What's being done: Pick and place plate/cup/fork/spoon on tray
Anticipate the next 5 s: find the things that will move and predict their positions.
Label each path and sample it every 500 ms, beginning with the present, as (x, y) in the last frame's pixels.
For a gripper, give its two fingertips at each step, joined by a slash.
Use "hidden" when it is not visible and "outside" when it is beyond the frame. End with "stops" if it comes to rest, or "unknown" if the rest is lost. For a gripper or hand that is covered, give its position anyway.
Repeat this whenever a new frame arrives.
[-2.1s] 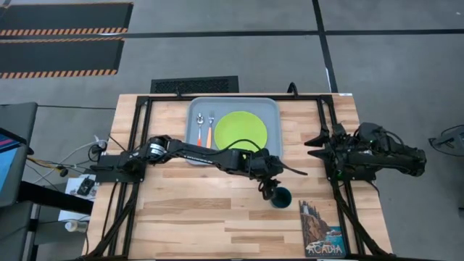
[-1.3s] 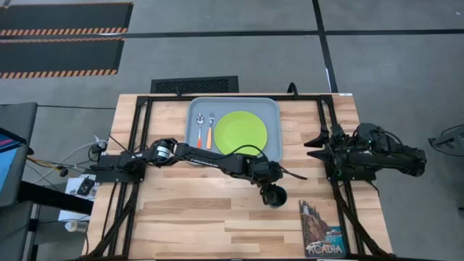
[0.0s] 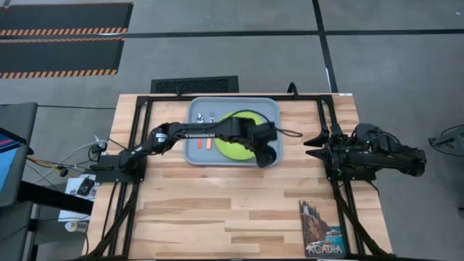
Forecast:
dark green cup: (266, 156) (272, 126) (276, 99) (270, 89) (267, 94) (265, 100) (264, 102) stops
robot's left gripper: (265, 148)/(265, 148) (271, 116)/(271, 116) (271, 90)/(271, 90) (264, 80)/(264, 80) (264, 84)/(264, 84) (260, 93)/(260, 93) (259, 95)/(259, 95) (258, 98)/(258, 98) (258, 98)/(258, 98) (257, 94)/(261, 96) (262, 87)/(268, 91)

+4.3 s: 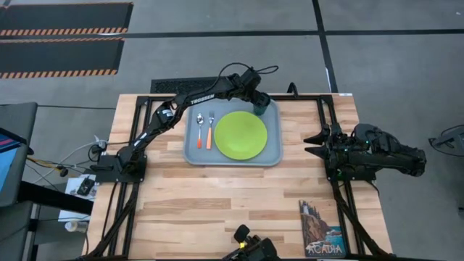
robot's left gripper: (256, 95)/(259, 97) (261, 88)/(267, 91) (264, 76)/(270, 80) (250, 63)/(255, 71) (173, 74)/(180, 84) (156, 111)/(163, 121) (166, 137)/(171, 142) (173, 153)/(177, 158) (174, 158)/(177, 166) (177, 157)/(183, 165) (166, 142)/(169, 146)
robot's right gripper: (305, 149)/(304, 141) (305, 149)/(304, 141) (305, 149)/(304, 141) (304, 144)/(305, 136) (304, 143)/(305, 136) (305, 135)/(307, 128) (308, 131)/(309, 121) (304, 133)/(306, 122) (301, 128)/(304, 119) (295, 132)/(297, 123) (292, 127)/(294, 119)

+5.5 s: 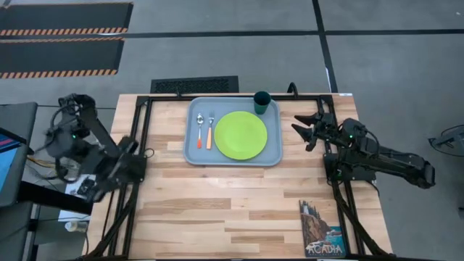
robot's left gripper: (147, 177)/(139, 190) (130, 182)/(119, 193) (142, 188)/(132, 198) (159, 184)/(151, 193) (172, 166)/(168, 177) (177, 156)/(175, 166) (181, 151)/(180, 161) (181, 147)/(181, 157) stops
robot's right gripper: (292, 125)/(295, 117) (292, 123)/(296, 116) (291, 125)/(295, 118) (290, 127)/(294, 119) (287, 122)/(291, 113) (291, 120)/(295, 112) (288, 125)/(291, 118) (287, 136)/(291, 130) stops

